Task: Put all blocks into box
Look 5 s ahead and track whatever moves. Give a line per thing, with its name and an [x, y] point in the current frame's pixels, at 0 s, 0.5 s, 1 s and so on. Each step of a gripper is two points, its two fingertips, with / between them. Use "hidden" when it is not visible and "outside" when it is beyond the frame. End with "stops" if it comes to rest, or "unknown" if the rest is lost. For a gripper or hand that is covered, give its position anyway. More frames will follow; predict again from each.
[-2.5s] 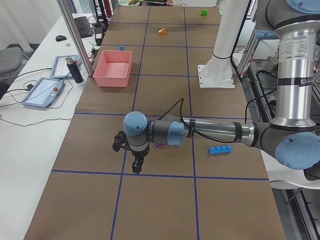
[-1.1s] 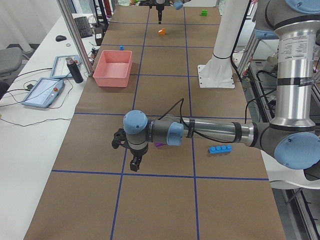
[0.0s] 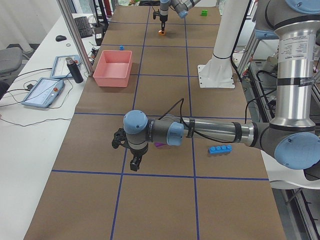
orange block: [162, 32] [159, 33] [143, 38] [126, 43] [111, 49] [115, 60] [117, 65] stops
purple block: [162, 143] [162, 143] [162, 143] [162, 143] [162, 143] [162, 143] [162, 142] [163, 142] [163, 141] [163, 141] [157, 131]
robot's left gripper: [137, 168]/[144, 151] [137, 167]/[144, 151] [137, 167]/[144, 151] [138, 167]/[145, 150] [138, 166]/[145, 150] [130, 160]/[138, 145] [129, 147]/[136, 132] [147, 144]/[149, 130] [160, 146]/[159, 133] [163, 147]/[163, 136] [164, 141]/[164, 137]
robot's right gripper: [163, 33]/[164, 31] [160, 34]/[160, 32] [141, 37]/[141, 36] [120, 42]/[121, 41] [112, 51]/[113, 48] [114, 57]/[117, 52] [111, 52]/[115, 46] [111, 40]/[116, 34] [113, 30]/[117, 25] [115, 28]/[118, 22] [116, 29]/[119, 23]

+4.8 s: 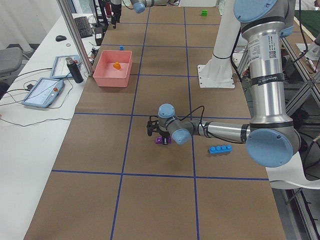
purple block: [162, 140] [148, 115] [133, 92] [126, 86] [119, 80] [114, 76] stops
robot's left gripper: [164, 144]/[164, 139] [158, 131]/[159, 126] [135, 95]/[136, 91] [112, 66]/[113, 62] [109, 65]/[109, 62] [112, 66]/[113, 59] [114, 66]/[115, 58] [114, 66]/[115, 58] [114, 66]/[115, 58] [114, 66]/[115, 58] [112, 69]/[115, 60]
robot's right gripper: [115, 28]/[119, 23] [118, 29]/[120, 23] [121, 30]/[124, 25] [124, 34]/[125, 28] [123, 41]/[125, 35] [124, 45]/[125, 39] [122, 48]/[124, 42] [122, 50]/[124, 45] [122, 49]/[123, 47] [112, 37]/[113, 35] [108, 41]/[110, 39]

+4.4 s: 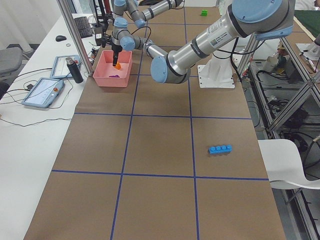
long blue block: [220, 149] [220, 149] [220, 149] [220, 149] [220, 149] [220, 149] [220, 149] [220, 149] [220, 149] [220, 150] [217, 142]
robot's left gripper: [114, 66]/[115, 58] [113, 67]/[115, 59] [111, 74]/[115, 65] [116, 83]/[119, 73] [137, 100]/[139, 89] [168, 125]/[168, 114] [197, 144]/[195, 131] [213, 150]/[210, 138] [220, 153]/[218, 142] [220, 154]/[219, 148] [220, 149]/[219, 145]
robot's right gripper: [114, 39]/[115, 37] [107, 38]/[109, 37] [110, 46]/[112, 44] [109, 42]/[114, 37] [112, 36]/[116, 31] [117, 31]/[121, 27] [123, 27]/[126, 22] [131, 20]/[133, 15] stops

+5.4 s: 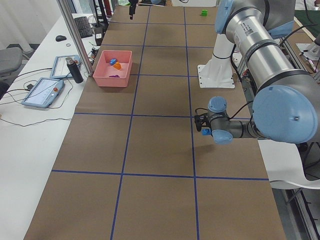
long blue block: [213, 132] [190, 110] [168, 87] [145, 72] [123, 58] [116, 65] [117, 69] hidden hidden hidden hidden
robot's left gripper: [210, 131]/[208, 126] [183, 105]/[182, 100] [155, 78]/[154, 73] [126, 59]/[125, 55] [115, 55]/[114, 51] [116, 57]/[113, 49] [120, 58]/[118, 49] [125, 69]/[127, 61] [117, 90]/[124, 81] [111, 100]/[120, 91] [112, 101]/[121, 92]
robot's right gripper: [132, 19]/[134, 14] [133, 21]/[135, 15] [133, 22]/[135, 17] [134, 23]/[136, 17] [135, 23]/[136, 18] [135, 23]/[136, 17] [143, 21]/[144, 15] [159, 15]/[160, 9] [172, 9]/[171, 3] [187, 10]/[186, 6] [201, 12]/[201, 8]

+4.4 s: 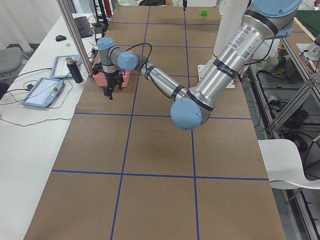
green block: [204, 13] [204, 13] [204, 13] [204, 14] [204, 14] [198, 14] [188, 14] [167, 10] [147, 6] [137, 13] [126, 25]
robot's left gripper: [112, 99]/[120, 91] [112, 101]/[121, 92] [113, 101]/[121, 92] [113, 100]/[121, 92] [113, 99]/[122, 90] [113, 98]/[122, 89] [114, 101]/[123, 93] [114, 109]/[122, 100] [113, 123]/[120, 112] [112, 136]/[119, 123] [118, 149]/[124, 134]
robot's right gripper: [184, 10]/[183, 5] [199, 12]/[199, 8] [205, 12]/[205, 8] [205, 13]/[205, 10] [205, 13]/[205, 11] [202, 13]/[202, 12] [189, 15]/[189, 13] [166, 11]/[166, 10] [146, 6]/[147, 5] [135, 14]/[136, 13] [123, 27]/[125, 25]

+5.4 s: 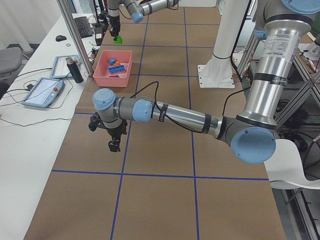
green block: [118, 40] [120, 49] [123, 58] [125, 64] stops
robot's left gripper: [119, 150]/[125, 135] [119, 150]/[125, 135] [119, 151]/[125, 135] [129, 164]/[134, 147] [139, 171]/[146, 154] [140, 170]/[147, 153] [141, 168]/[148, 151] [143, 169]/[150, 152] stops
robot's right gripper: [117, 39]/[119, 37] [114, 48]/[116, 46] [113, 49]/[117, 44] [113, 36]/[117, 30] [119, 23]/[121, 18] [134, 9]/[134, 4] [153, 7]/[153, 2] [161, 7]/[161, 2] stops

